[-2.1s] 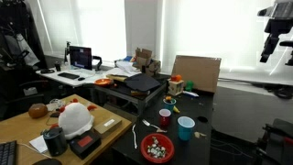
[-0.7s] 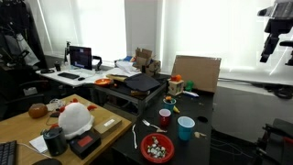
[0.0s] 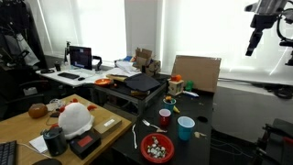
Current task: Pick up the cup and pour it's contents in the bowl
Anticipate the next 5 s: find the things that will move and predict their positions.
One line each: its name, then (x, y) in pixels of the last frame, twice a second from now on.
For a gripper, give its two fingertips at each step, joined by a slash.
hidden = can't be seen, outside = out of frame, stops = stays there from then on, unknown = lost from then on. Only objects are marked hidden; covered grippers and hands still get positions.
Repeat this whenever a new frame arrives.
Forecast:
gripper: (249, 50)/(248, 55) (221, 59)/(217, 62) (205, 67)/(199, 69) (197, 74)/(190, 77) (197, 81)/(188, 84) (197, 89)/(187, 92) (194, 95)/(183, 97) (192, 98)/(181, 100) (189, 97)/(177, 97) (189, 100)/(177, 100) (187, 101)/(176, 101)

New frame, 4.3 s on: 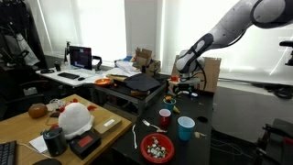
gripper: (189, 98)/(177, 98) (188, 101)/(176, 101) (188, 101)/(176, 101) (186, 103)/(174, 103) (185, 102)/(174, 102) (185, 102)/(174, 102) (184, 101)/(173, 101) (184, 103)/(173, 102) (185, 103)/(174, 103) (183, 104)/(174, 103) (178, 103)/(175, 103)

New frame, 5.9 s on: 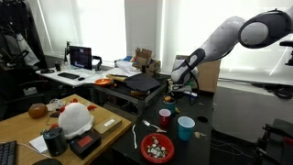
teal plastic cup with white rim: (170, 105) (173, 102) (178, 95) (175, 95) (171, 95) (166, 99) (162, 104) (161, 108) (167, 109) (167, 111) (163, 109)
small orange toy: (168, 99) (171, 95) (174, 88) (171, 89) (168, 90) (163, 96) (160, 101) (159, 107) (166, 109) (167, 110) (163, 107)
gripper: (176, 102)/(175, 102) (179, 97)/(179, 97) (183, 89)/(183, 89) (181, 86)/(180, 87) (175, 88)/(174, 88) (170, 92)/(169, 93) (164, 98)/(164, 98) (163, 101)/(163, 102) (169, 102)/(168, 103) (168, 104)/(168, 104) (163, 103)/(162, 104)

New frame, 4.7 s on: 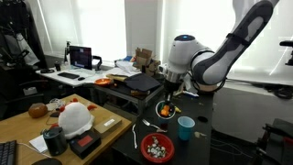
teal plastic cup with white rim: (165, 111) (161, 107) (163, 102) (164, 101) (164, 101) (162, 101) (149, 100) (139, 104) (138, 109) (137, 118) (146, 114)
small orange toy: (165, 110) (161, 105) (163, 99) (164, 98) (164, 98) (162, 98) (149, 98) (138, 103) (137, 110) (137, 120) (147, 116)
small dark green toy: hidden hidden hidden hidden hidden hidden hidden hidden (134, 106) (134, 116) (144, 112)
gripper: (166, 104)/(166, 105) (161, 100)/(161, 101) (165, 94)/(165, 94) (164, 94)/(164, 95) (164, 94)/(164, 95) (164, 94)/(164, 95) (149, 91)/(148, 91) (139, 97)/(139, 98) (138, 102)/(137, 103) (137, 111)/(137, 112) (145, 107)/(145, 108)

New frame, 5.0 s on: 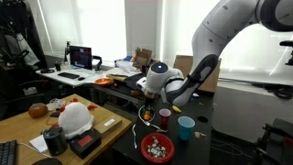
teal plastic cup with white rim: (146, 114) (146, 115) (147, 115) (149, 116) (151, 119) (148, 126) (153, 120) (156, 115) (154, 116) (151, 117) (151, 116)
small orange toy: (147, 116) (146, 117) (148, 118) (150, 119) (152, 122) (147, 132) hidden hidden hidden hidden hidden
small dark green toy: (144, 112) (143, 113) (145, 114) (146, 115) (148, 117) (145, 125) (151, 120) (155, 115) (152, 117) (149, 119) (149, 118)
gripper: (145, 107)/(145, 108) (144, 108)/(144, 109) (145, 105)/(145, 106) (147, 108)/(147, 109) (149, 110)/(149, 111) (144, 120)/(145, 121) (152, 111)/(152, 112) (157, 106)/(157, 107) (152, 108)/(152, 109) (150, 110)/(150, 111) (149, 108)/(149, 109)

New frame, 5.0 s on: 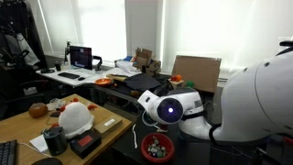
small dark green toy: (149, 118) hidden hidden hidden hidden hidden (157, 146) stops
gripper: (149, 108)/(149, 109) (150, 106)/(150, 107) (151, 105)/(151, 106) (151, 105)/(152, 106) (153, 104)/(153, 105) (152, 102)/(152, 103) (151, 100)/(151, 101) (151, 100)/(151, 101) (152, 98)/(152, 99) stops

